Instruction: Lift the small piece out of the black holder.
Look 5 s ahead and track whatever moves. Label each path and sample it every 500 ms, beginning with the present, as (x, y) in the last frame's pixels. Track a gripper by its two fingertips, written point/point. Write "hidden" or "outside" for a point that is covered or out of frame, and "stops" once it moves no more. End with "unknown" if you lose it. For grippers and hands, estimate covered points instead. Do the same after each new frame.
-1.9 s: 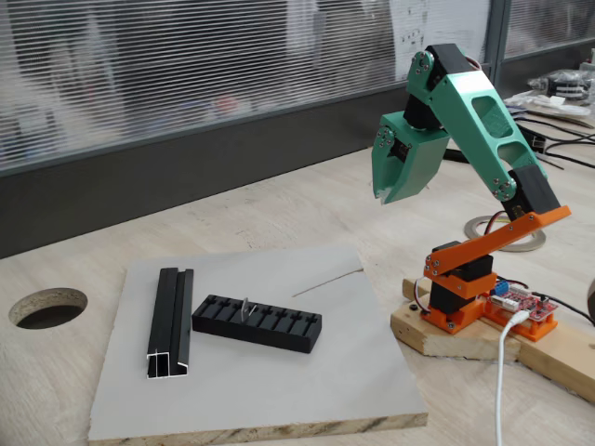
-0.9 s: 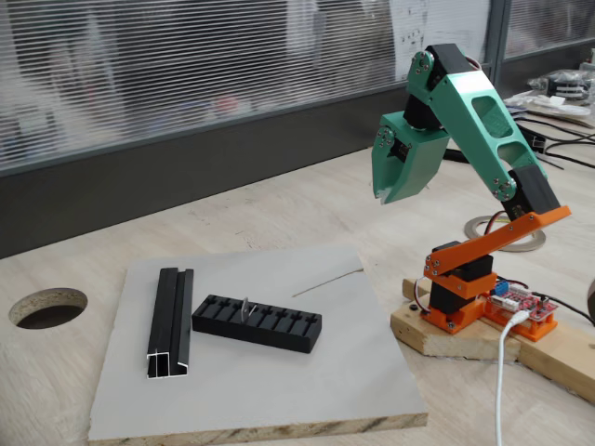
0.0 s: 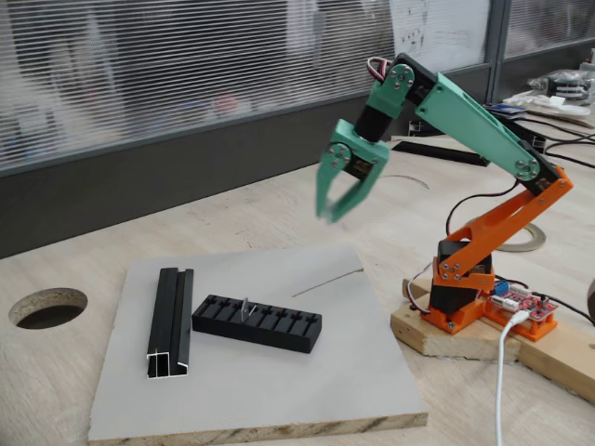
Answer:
gripper: (333, 234)/(328, 232) (305, 291)/(301, 289) (253, 290)/(249, 288) (255, 298)/(252, 296) (254, 297)/(246, 292) (254, 297)/(212, 271) (293, 313)/(243, 298) (276, 324)/(227, 306) (279, 338)/(229, 323) (277, 338)/(230, 320) (255, 337)/(210, 314)

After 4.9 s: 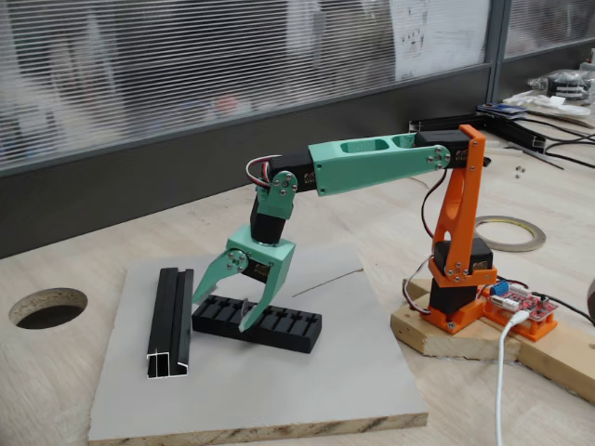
small metal disc piece: (246, 310) (246, 310) (246, 310) (246, 310) (244, 308) (244, 308) (244, 308) (244, 308) (246, 308) (236, 292) (226, 255)
black slotted holder: (258, 323) (258, 323) (258, 323) (258, 323) (258, 322) (258, 322) (258, 322) (258, 322) (259, 322) (243, 319) (234, 317)
gripper: (255, 337)/(210, 314) (259, 351)/(213, 331) (258, 350)/(211, 331) (258, 350)/(210, 331) (257, 337)/(213, 317) (257, 338)/(212, 317) (257, 338)/(212, 317) (256, 339)/(224, 324) (256, 338)/(253, 336) (234, 319)/(233, 318) (226, 289)/(225, 288)

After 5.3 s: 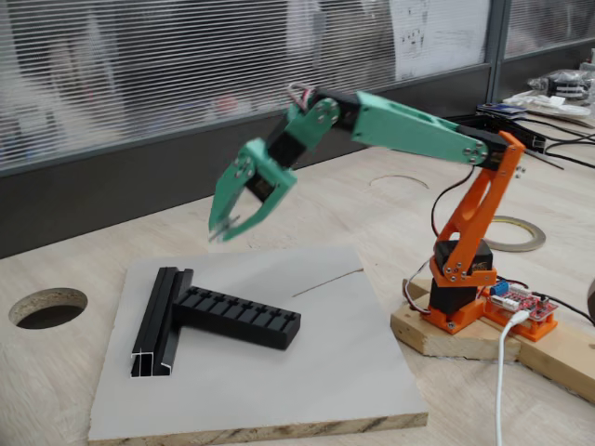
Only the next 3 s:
small metal disc piece: (225, 228) (228, 211) stops
gripper: (223, 250)/(222, 249) (226, 231)/(226, 230) stops

